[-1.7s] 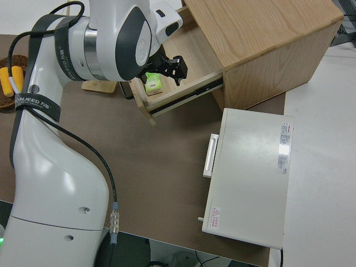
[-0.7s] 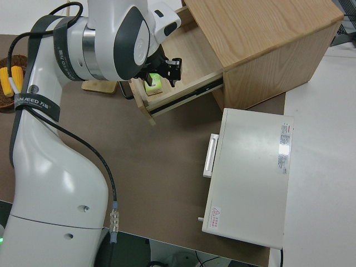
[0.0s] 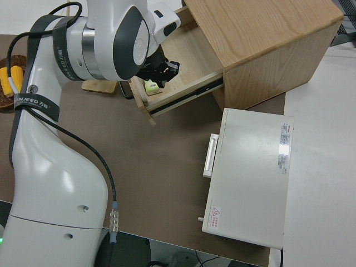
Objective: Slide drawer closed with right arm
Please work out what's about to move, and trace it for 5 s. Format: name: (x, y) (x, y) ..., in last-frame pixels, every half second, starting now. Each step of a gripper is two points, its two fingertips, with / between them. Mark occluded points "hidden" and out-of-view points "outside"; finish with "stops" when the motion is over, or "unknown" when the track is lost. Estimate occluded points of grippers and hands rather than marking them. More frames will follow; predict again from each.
wooden drawer with black handle: (169, 61) (169, 61) (169, 61) (169, 61) (169, 61) (169, 61) (169, 61) (169, 61) (171, 60) (173, 59) (178, 57)
small green carton: (152, 82) (152, 82) (152, 82) (152, 82) (152, 82) (152, 82) (152, 82) (153, 82) (154, 81) (156, 80) (161, 77)
black robot gripper: (160, 87)/(163, 87) (146, 84)/(149, 84) (130, 82)/(133, 82) (100, 83)/(102, 84) (90, 88)/(93, 87) (80, 92)/(84, 91) (79, 96)/(83, 94) (91, 99)/(94, 97) (103, 95)/(106, 93) (115, 91)/(118, 89) (127, 87)/(130, 85)

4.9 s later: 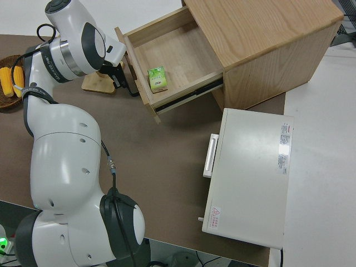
wooden drawer with black handle: (174, 58) (189, 52) (203, 45) (216, 39) (226, 35) (234, 31) (242, 27) stops
small green carton: (157, 79) (172, 73) (186, 66) (197, 61) (204, 58) hidden hidden hidden hidden hidden hidden
black robot gripper: (123, 88)/(126, 86) (137, 84)/(140, 82) (151, 80)/(155, 78) (164, 77)/(167, 75) (175, 75)/(178, 73) (184, 74)/(188, 72) (194, 73)/(197, 71) (173, 74)/(176, 72) (153, 74)/(156, 72) (134, 75)/(137, 73) (125, 78)/(128, 76)

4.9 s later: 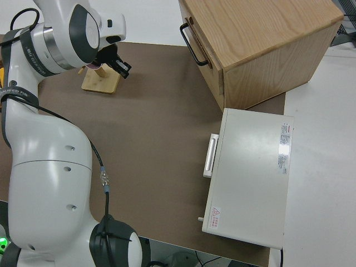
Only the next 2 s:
black robot gripper: (125, 78)/(127, 76) (130, 80)/(136, 79) (136, 83)/(144, 83) (138, 85)/(152, 85) (129, 83)/(160, 85)

